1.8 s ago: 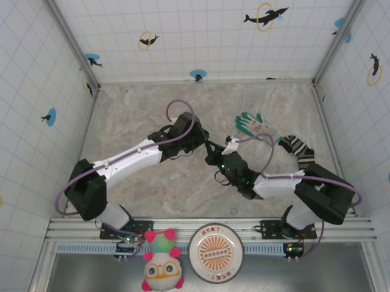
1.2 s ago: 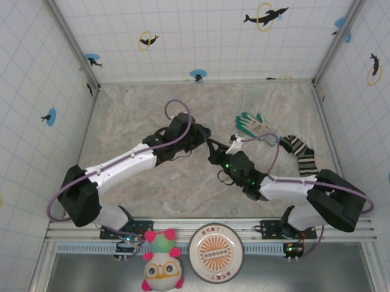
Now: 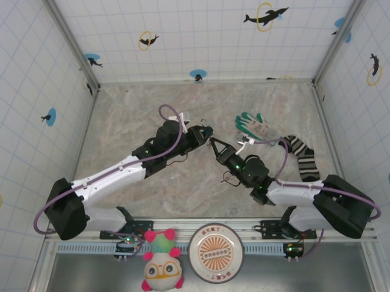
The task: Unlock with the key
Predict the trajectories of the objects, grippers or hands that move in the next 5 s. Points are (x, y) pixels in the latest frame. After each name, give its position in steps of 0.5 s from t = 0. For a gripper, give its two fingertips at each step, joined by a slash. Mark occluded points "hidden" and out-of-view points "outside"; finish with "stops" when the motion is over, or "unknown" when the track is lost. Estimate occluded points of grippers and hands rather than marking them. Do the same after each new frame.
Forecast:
blue padlock: (207, 129) (206, 131) (208, 139) (208, 142) (209, 145) (210, 145) (210, 143) (211, 143) (212, 144) (210, 147) (205, 153)
small silver keys on ring: (210, 141) (210, 144) (211, 149) (211, 153) (211, 156) (212, 156) (213, 153) (215, 153) (218, 154) (218, 156) (215, 162)
robot's left gripper: (207, 134)/(212, 131) (206, 136)/(211, 133) (207, 143)/(212, 140) (206, 148)/(212, 144) (208, 150)/(213, 146) (209, 151)/(214, 147) (210, 149)/(215, 145) (210, 149)/(215, 144) (202, 144)/(210, 137) (182, 143)/(191, 137) (189, 146)/(198, 142)
robot's right gripper: (213, 138)/(213, 138) (212, 140)/(212, 140) (211, 148)/(214, 148) (217, 151)/(225, 151) (218, 154)/(228, 153) (210, 152)/(220, 150) (211, 147)/(216, 147) (211, 146)/(213, 146) (213, 147)/(215, 147) (212, 150)/(214, 149) (207, 156)/(209, 155)

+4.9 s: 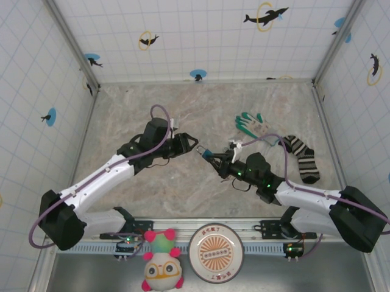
blue padlock: (205, 153) (205, 154) (205, 154) (210, 152) (217, 147) (214, 151) (194, 153) (183, 156) stops
small silver keys on ring: (215, 162) (214, 163) (215, 163) (220, 159) (227, 155) (223, 158) (202, 158) (190, 162) (190, 164) stops
robot's left gripper: (187, 146)/(197, 142) (194, 147)/(201, 143) (194, 147)/(201, 145) (197, 147)/(202, 145) (192, 146)/(199, 143) (181, 146)/(189, 142) stops
robot's right gripper: (207, 156)/(209, 155) (206, 157)/(208, 156) (206, 157)/(208, 156) (211, 153)/(213, 152) (219, 149)/(221, 148) (216, 152)/(218, 152) (195, 152)/(196, 152) (182, 151)/(184, 152) (183, 157)/(185, 157) (185, 158)/(189, 159) (193, 151)/(199, 152)

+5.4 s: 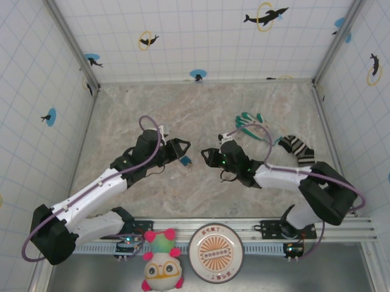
small silver keys on ring: (225, 179) (225, 179) (225, 179) (225, 179) hidden hidden hidden hidden hidden hidden (204, 146)
robot's left gripper: (181, 149)/(189, 144) (183, 152)/(192, 147) (192, 159)/(201, 156) (193, 161)/(202, 158) (193, 162)/(202, 158) (193, 162)/(202, 158) (192, 164)/(201, 160) (190, 159)/(199, 155) (189, 144)/(199, 144) (200, 145)/(205, 151) (205, 148)/(208, 153)
robot's right gripper: (202, 152)/(208, 152) (221, 155)/(228, 156) (233, 168)/(241, 169) (228, 171)/(236, 173) (225, 171)/(232, 173) (226, 174)/(230, 174) (227, 175)/(229, 176) (226, 169)/(227, 169) (218, 149)/(218, 149) (209, 147)/(209, 147) (206, 143)/(206, 142)

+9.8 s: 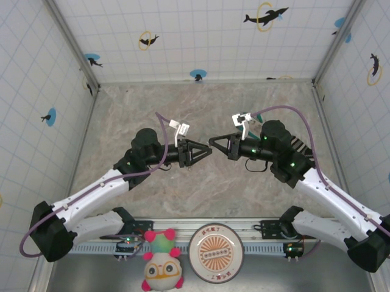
small silver keys on ring: (209, 144) (208, 145) (209, 145) (210, 144) (211, 144) (211, 144) (211, 145) (213, 147) (214, 146) (214, 146) (216, 151)
robot's right gripper: (210, 141)/(210, 141) (209, 141)/(209, 141) (209, 141)/(209, 141) (211, 141)/(211, 141) (212, 140)/(212, 140) (212, 140)/(212, 140) (212, 140)/(212, 140) (212, 139)/(213, 139) (214, 139)/(214, 139) (215, 140)/(215, 140) (224, 145)/(229, 144)

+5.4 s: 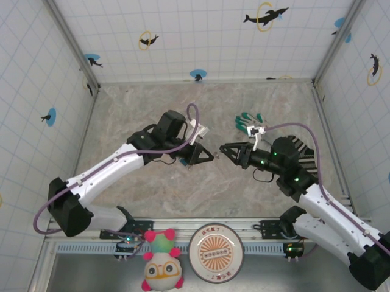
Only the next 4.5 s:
small silver keys on ring: (217, 155) (218, 156) (217, 157) (221, 152) (225, 146) (225, 143) (222, 141) (219, 139) (221, 143) (223, 150)
robot's left gripper: (212, 159)/(213, 159) (214, 159)/(214, 159) (215, 158)/(215, 158) (215, 159)/(215, 159) (205, 148)/(208, 151) (205, 142)/(209, 143) (212, 140)/(215, 141) (215, 142)/(216, 143) (215, 143)/(215, 143) (217, 150)/(217, 150)
robot's right gripper: (221, 147)/(225, 146) (217, 150)/(220, 148) (215, 153)/(216, 152) (217, 153)/(218, 153) (224, 145)/(225, 145) (229, 136)/(230, 135) (225, 134)/(225, 134) (223, 133)/(223, 133) (223, 134)/(224, 134) (234, 139)/(238, 139)

